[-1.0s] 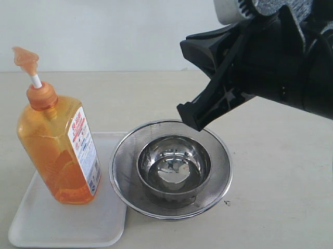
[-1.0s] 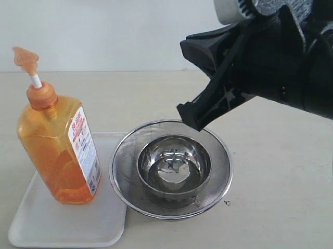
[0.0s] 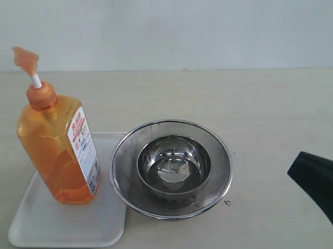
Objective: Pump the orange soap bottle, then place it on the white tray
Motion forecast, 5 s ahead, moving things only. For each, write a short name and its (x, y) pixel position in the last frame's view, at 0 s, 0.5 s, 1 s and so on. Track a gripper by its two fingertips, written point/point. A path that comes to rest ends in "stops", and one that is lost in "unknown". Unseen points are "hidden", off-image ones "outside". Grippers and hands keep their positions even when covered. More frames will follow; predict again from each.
robot's right gripper: (297, 159)/(297, 159) (317, 170)/(317, 170) outside outside outside outside stops

